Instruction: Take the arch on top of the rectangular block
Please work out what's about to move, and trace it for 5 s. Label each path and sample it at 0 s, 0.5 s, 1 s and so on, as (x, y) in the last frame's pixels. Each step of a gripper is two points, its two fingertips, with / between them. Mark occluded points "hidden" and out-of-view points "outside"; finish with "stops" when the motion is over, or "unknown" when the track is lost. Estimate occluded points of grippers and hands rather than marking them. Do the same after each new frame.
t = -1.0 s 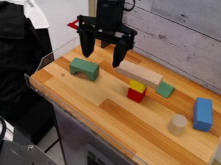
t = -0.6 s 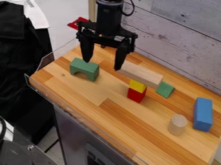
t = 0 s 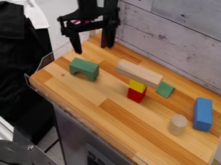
green arch block: (85, 69) (85, 69) (85, 69) (85, 69) (85, 69) (84, 69) (86, 61) (93, 42) (112, 34) (134, 42) (145, 54)
black robot gripper: (79, 54)/(111, 48) (80, 64)/(103, 51) (79, 69)/(96, 56) (77, 70)/(91, 56) (75, 72)/(88, 59) (74, 73)/(86, 62) (75, 64)/(86, 55) (81, 45)/(93, 35) (99, 36)/(112, 27) (120, 45)/(134, 35) (133, 57)/(146, 47)

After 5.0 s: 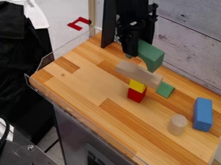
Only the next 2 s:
green arch block: (145, 54) (143, 57) (139, 62) (142, 65) (144, 69)
black robot gripper: (133, 57)/(146, 47) (131, 60)/(143, 50) (129, 64)/(139, 54) (132, 68)/(141, 58) (135, 72)/(143, 61)

